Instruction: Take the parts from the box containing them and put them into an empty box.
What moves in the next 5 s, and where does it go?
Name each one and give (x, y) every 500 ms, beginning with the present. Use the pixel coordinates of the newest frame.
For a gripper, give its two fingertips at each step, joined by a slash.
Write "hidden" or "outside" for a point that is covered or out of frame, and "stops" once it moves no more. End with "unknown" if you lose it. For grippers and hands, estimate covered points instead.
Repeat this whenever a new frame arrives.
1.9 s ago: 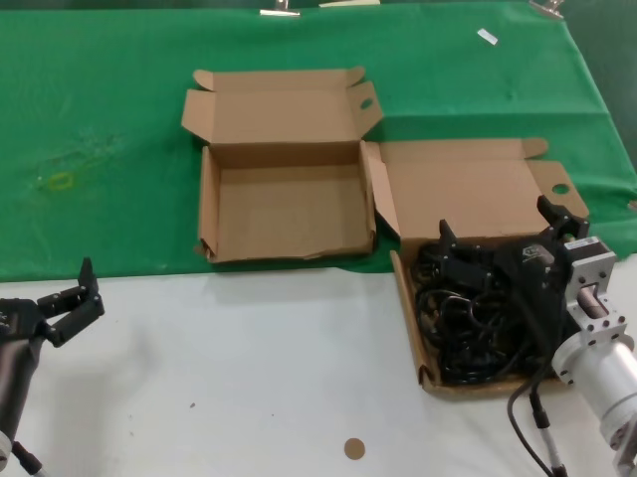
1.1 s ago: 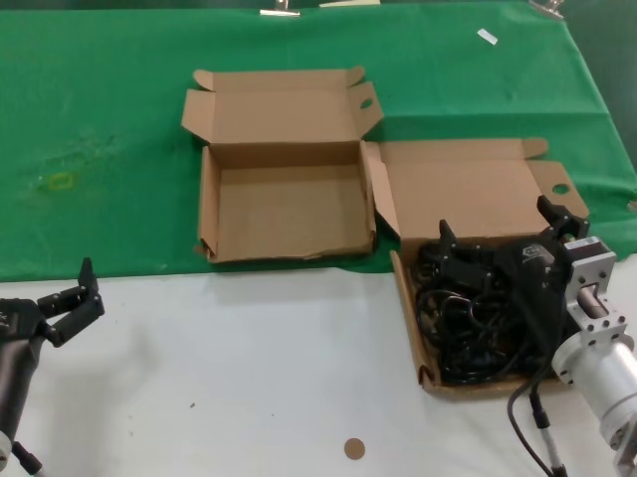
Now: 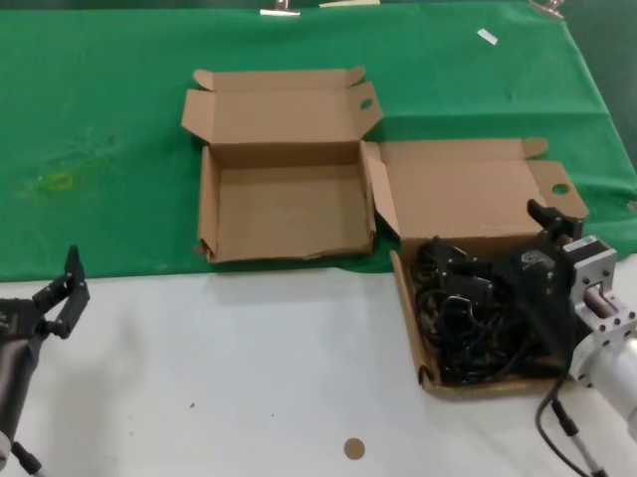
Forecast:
bundled black power cord: (493, 305) (493, 305) (493, 305) (493, 305) (493, 305) (490, 297) (484, 277) (477, 256) (435, 209) (369, 187) (308, 178)
robot's left gripper: outside/(76, 252) (15, 250)/(59, 248) (32, 247)/(44, 246) stops
robot's right gripper: (440, 241)/(530, 206) (445, 290)/(512, 217) (541, 352)/(564, 254) (559, 354)/(561, 260) (530, 347)/(529, 266) (511, 336)/(512, 290) (511, 325)/(511, 304) (504, 276)/(504, 266) (456, 213)/(457, 204) (384, 188)/(384, 179) (320, 182)/(320, 174)

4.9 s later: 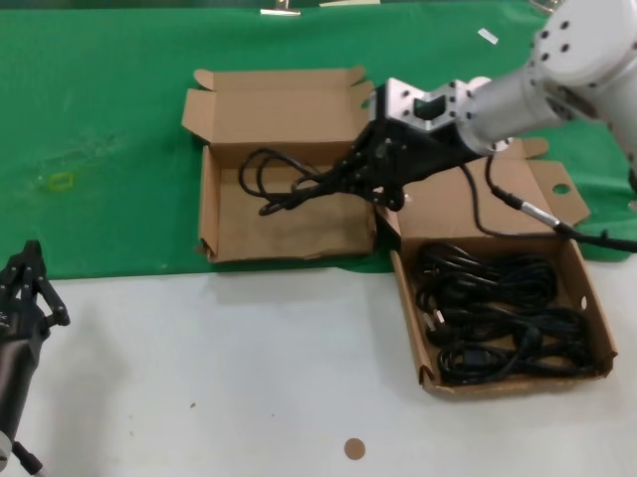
bundled black power cord: (315, 181) (284, 168) (283, 172) (288, 191) stops
robot's left gripper: (34, 247)/(42, 246) (34, 247)/(42, 246) (34, 247)/(42, 246) (34, 247)/(42, 246) (34, 247)/(42, 246) (28, 248)/(48, 246) (8, 252)/(65, 249) outside/(81, 254) outside/(89, 258) stops
robot's right gripper: (330, 183)/(330, 175) (296, 171)/(296, 163) (298, 177)/(298, 169) (303, 174)/(303, 162) (299, 179)/(303, 140) (284, 199)/(302, 136) (288, 212)/(331, 141) (319, 216)/(382, 157) (374, 221)/(452, 179) (440, 227)/(532, 202) (447, 227)/(540, 204)

